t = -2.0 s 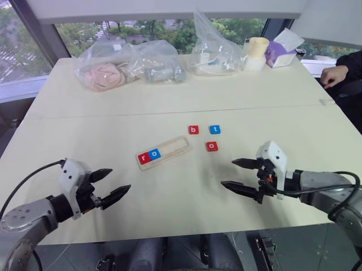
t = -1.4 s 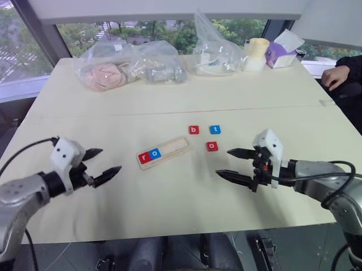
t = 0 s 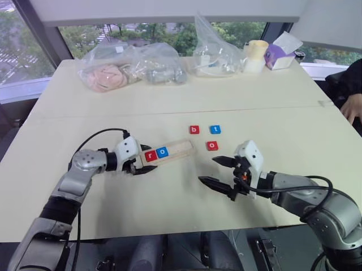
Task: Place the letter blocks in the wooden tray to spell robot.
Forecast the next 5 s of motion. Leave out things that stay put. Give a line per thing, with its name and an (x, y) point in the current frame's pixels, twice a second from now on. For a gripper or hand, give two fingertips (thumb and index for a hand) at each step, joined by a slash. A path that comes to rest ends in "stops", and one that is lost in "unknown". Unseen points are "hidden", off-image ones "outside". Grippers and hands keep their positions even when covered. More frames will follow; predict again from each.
wooden tray: (168, 154) (184, 163) (183, 164) (179, 164) stops
red letter r block: (150, 156) (166, 163) (165, 163) (161, 164) stops
blue letter o block: (162, 152) (177, 161) (176, 162) (173, 162) stops
red letter b block: (194, 130) (194, 130) (192, 129) (189, 129) (186, 129) (190, 126) (235, 148) (224, 166) (223, 167) (223, 167) (210, 159)
red letter o block: (212, 146) (212, 146) (210, 146) (207, 145) stops
blue letter t block: (215, 129) (215, 129) (213, 129) hidden hidden hidden (206, 128) stops
left gripper: (152, 147)/(158, 167) (167, 154)/(170, 174) (166, 152)/(167, 177) (119, 123)/(134, 140) (112, 124)/(132, 138) (126, 126)/(145, 142) (150, 132)/(165, 152) (149, 140)/(161, 163) (141, 148)/(150, 173) (146, 159)/(153, 186) (136, 166)/(142, 193)
right gripper: (212, 159)/(198, 177) (225, 161)/(210, 178) (228, 147)/(211, 161) (199, 112)/(182, 129) (187, 117)/(170, 130) (194, 123)/(182, 126) (239, 146)/(226, 147) (229, 163)/(219, 163) (242, 143)/(221, 155) (227, 156)/(223, 178) (212, 148)/(209, 166)
human hand: (349, 124)/(343, 118) (345, 118)/(338, 114) (342, 103)/(338, 100) (341, 103)/(336, 99) (340, 102)/(335, 98) (331, 102)/(326, 95) (346, 111)/(338, 112) (347, 125)/(343, 122) (341, 107)/(334, 104) outside outside

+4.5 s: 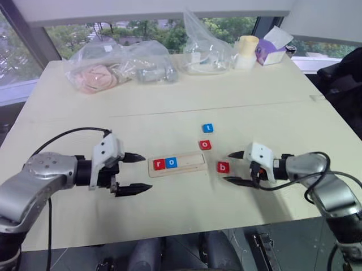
red letter b block: (223, 167) (210, 159) (193, 148) (188, 153) (183, 158) (182, 160) stops
red letter o block: (205, 145) (205, 145) (205, 145) hidden hidden (205, 145) (204, 145) (203, 145) (208, 142) (233, 164) (232, 169)
left gripper: (146, 159)/(153, 186) (136, 166)/(142, 193) (123, 167)/(130, 192) (128, 165)/(135, 190) (132, 163)/(140, 188) (135, 158)/(145, 182) (143, 144)/(155, 167) (149, 141)/(161, 164) (148, 144)/(158, 167) (161, 151)/(169, 177) (160, 155)/(165, 185)
right gripper: (227, 156)/(223, 178) (212, 148)/(209, 166) (192, 142)/(192, 155) (186, 144)/(187, 161) (180, 146)/(182, 168) (187, 135)/(186, 158) (210, 124)/(197, 140) (212, 134)/(195, 146) (210, 138)/(200, 143) (236, 161)/(225, 163) (235, 162)/(225, 172)

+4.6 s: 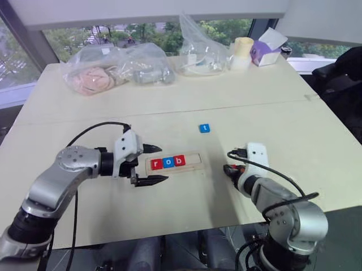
red letter o block: (232, 168) (232, 169) (231, 170) (233, 170) (225, 160) (196, 157) (193, 160) (192, 161) stops
left gripper: (162, 150)/(169, 177) (159, 157)/(164, 187) (157, 164)/(159, 196) (158, 168)/(161, 199) (154, 164)/(158, 194) (147, 165)/(152, 193) (147, 163)/(154, 190) (150, 158)/(158, 184) (152, 152)/(161, 177) (142, 130)/(157, 150) (146, 132)/(161, 152)
right gripper: (235, 165)/(223, 167) (235, 161)/(225, 173) (235, 156)/(227, 179) (232, 161)/(229, 181) (226, 154)/(223, 167) (196, 150)/(196, 163) (194, 142)/(193, 157) (196, 125)/(191, 143) (198, 108)/(189, 130) (208, 120)/(191, 133) (206, 121)/(199, 135)

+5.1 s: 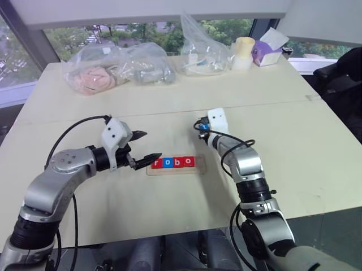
blue letter t block: (204, 128) (218, 145) (229, 160) (231, 161) (230, 161) (225, 161) (203, 162) (201, 160) (197, 160) stops
left gripper: (148, 133)/(162, 154) (160, 145)/(171, 169) (169, 156)/(176, 183) (165, 161)/(172, 189) (159, 167)/(164, 197) (156, 170)/(160, 199) (153, 164)/(158, 192) (156, 162)/(163, 190) (157, 162)/(164, 190) (159, 154)/(166, 181) (158, 158)/(167, 184)
right gripper: (206, 121)/(199, 135) (222, 141)/(213, 151) (236, 153)/(223, 161) (243, 143)/(225, 155) (238, 152)/(232, 173) (225, 155)/(223, 168) (202, 156)/(202, 169) (200, 154)/(201, 166) (196, 149)/(196, 163) (203, 120)/(197, 143) (202, 124)/(196, 145)

